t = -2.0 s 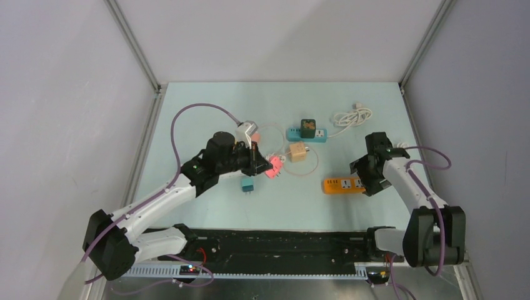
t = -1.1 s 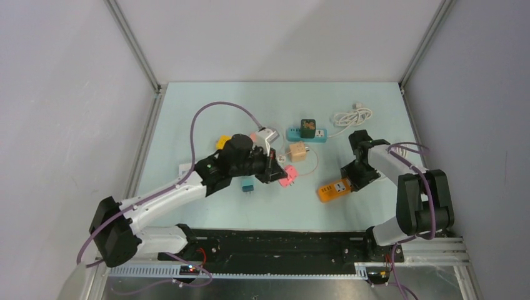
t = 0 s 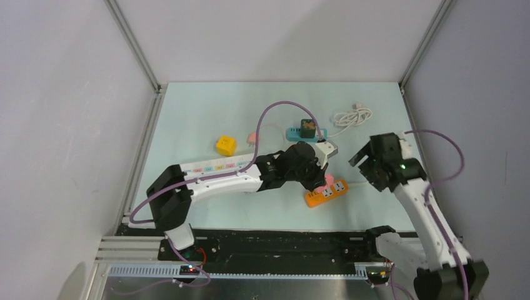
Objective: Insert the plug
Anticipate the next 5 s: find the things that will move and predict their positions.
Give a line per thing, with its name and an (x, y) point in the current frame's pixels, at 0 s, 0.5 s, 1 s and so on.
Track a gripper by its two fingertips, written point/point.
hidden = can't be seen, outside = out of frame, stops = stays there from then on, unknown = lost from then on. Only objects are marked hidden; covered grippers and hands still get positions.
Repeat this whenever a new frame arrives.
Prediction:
robot's left gripper: (325, 182)/(325, 182) (331, 188)/(331, 189) (331, 187)/(331, 187) (331, 189)/(331, 189) (333, 189)/(334, 190) (318, 179)/(332, 198) (307, 163)/(323, 183) (265, 151)/(287, 168) (250, 154)/(273, 169) (245, 153)/(269, 168) (244, 154)/(267, 168)
robot's right gripper: (353, 163)/(370, 180) (366, 167)/(385, 185) (364, 168)/(383, 185) (365, 168)/(384, 185) (365, 168)/(383, 186) (364, 167)/(381, 185) (356, 168)/(375, 185) (332, 171)/(350, 190) (314, 184)/(329, 203) (305, 183)/(319, 200) (309, 188)/(320, 201)

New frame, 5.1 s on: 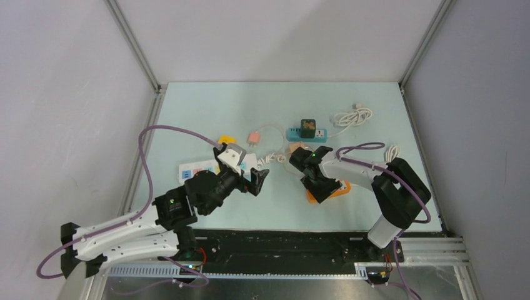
pink plug adapter: (333, 190) (339, 184) (357, 172) (357, 172) hidden hidden (357, 172) hidden hidden hidden hidden
orange power strip: (329, 192) (334, 187) (353, 174) stops
robot's left gripper: (244, 154)/(267, 168) (245, 155)/(268, 169) (248, 156)/(271, 170) (248, 156)/(271, 170) (243, 156)/(266, 167) (234, 173)/(256, 172) (197, 159)/(218, 148) (171, 168)/(188, 152) (171, 174)/(186, 157) (177, 178)/(192, 161) (186, 175)/(197, 162)
robot's right gripper: (310, 189)/(319, 200) (316, 185)/(325, 195) (336, 172)/(344, 183) (330, 165)/(344, 182) (319, 161)/(337, 178) (300, 161)/(321, 169) (272, 173)/(292, 176) (246, 166)/(265, 166) (243, 163)/(260, 162) (244, 157)/(260, 156) (251, 163)/(266, 161)

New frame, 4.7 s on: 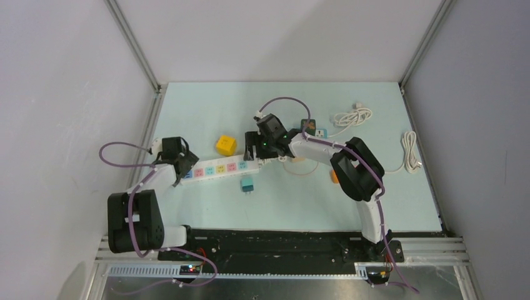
white power strip with colored sockets: (219, 169) (235, 168) (249, 174) stops
yellow cube adapter: (226, 146) (226, 146) (226, 146) (226, 146) (226, 146) (227, 146) (230, 144) (229, 146) (229, 150) (233, 147) (241, 155)
robot's left gripper: (180, 177)/(194, 162) (196, 171)/(207, 160) (213, 174)/(225, 163) (206, 151)/(225, 141) (210, 154)/(227, 141) (218, 149)/(229, 130) (222, 149)/(233, 131) (223, 149)/(231, 136) (223, 152)/(231, 140) (226, 148)/(234, 135) (236, 156)/(244, 143)
robot's right gripper: (245, 159)/(261, 157) (261, 166)/(277, 165) (279, 173)/(296, 174) (271, 161)/(288, 162) (274, 160)/(291, 162) (278, 162)/(296, 164) (284, 161)/(302, 164) (298, 142)/(315, 147) (306, 141)/(324, 147) (298, 153)/(315, 157) (269, 167)/(288, 166)

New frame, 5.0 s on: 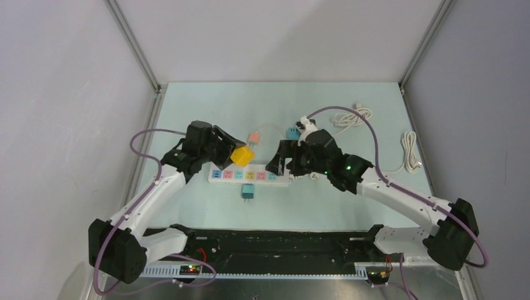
yellow cube adapter: (242, 156) (244, 155) (246, 159) (247, 162) (260, 165) (284, 181) (287, 205) (276, 184) (277, 170) stops
robot's left gripper: (237, 157)/(245, 144) (243, 158)/(248, 144) (244, 163)/(249, 149) (244, 165)/(248, 151) (242, 165)/(250, 147) (235, 163)/(249, 153) (236, 163)/(250, 157) (216, 167)/(235, 158) (201, 166)/(219, 153) (209, 166)/(224, 152) (215, 162)/(228, 149)
robot's right gripper: (267, 167)/(285, 166) (246, 169)/(266, 168) (237, 161)/(255, 162) (237, 161)/(251, 162) (249, 160)/(263, 161) (276, 198)/(280, 191) (285, 214)/(281, 204) (268, 189)/(279, 185) (267, 175)/(282, 173) stops

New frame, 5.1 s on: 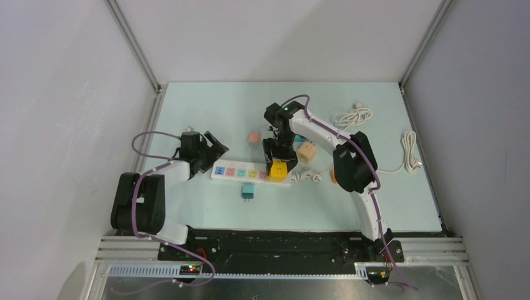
robot's left gripper: (215, 162)/(228, 149) (214, 169)/(226, 156) (214, 169)/(226, 156) (214, 169)/(226, 157) (215, 168)/(227, 156) (215, 166)/(228, 155) (216, 166)/(228, 154) (216, 166)/(228, 154) (211, 170)/(225, 157) (198, 169)/(213, 155) (199, 168)/(215, 156)
robot's right gripper: (269, 174)/(285, 175) (271, 176)/(287, 178) (272, 173)/(288, 174) (272, 175)/(287, 174) (271, 175)/(286, 175) (270, 176)/(286, 177) (270, 177)/(286, 177) (270, 177)/(286, 178) (265, 174)/(287, 175) (269, 166)/(291, 166) (269, 174)/(287, 172)

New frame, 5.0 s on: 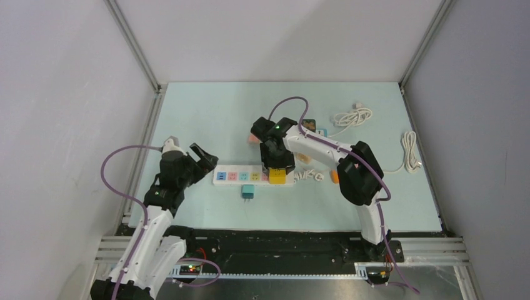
beige cube adapter: (305, 154) (305, 154) (305, 154) (305, 154) (306, 154) (305, 153) (306, 152) (307, 151) (308, 147) (289, 160) (279, 156)
robot's left gripper: (200, 170)/(216, 158) (209, 185)/(226, 175) (215, 191)/(232, 183) (218, 169)/(237, 162) (221, 170)/(240, 163) (221, 169)/(240, 162) (221, 169)/(240, 163) (220, 169)/(239, 163) (226, 165)/(246, 162) (241, 160)/(260, 165) (254, 162)/(274, 168)
robot's right gripper: (271, 174)/(286, 173) (271, 174)/(286, 173) (260, 159)/(284, 158) (291, 148)/(308, 151) (304, 156)/(322, 163) (297, 151)/(313, 161) (298, 143)/(316, 155) (304, 148)/(315, 156) (304, 139)/(317, 147) (283, 155)/(294, 163) (273, 148)/(282, 160)

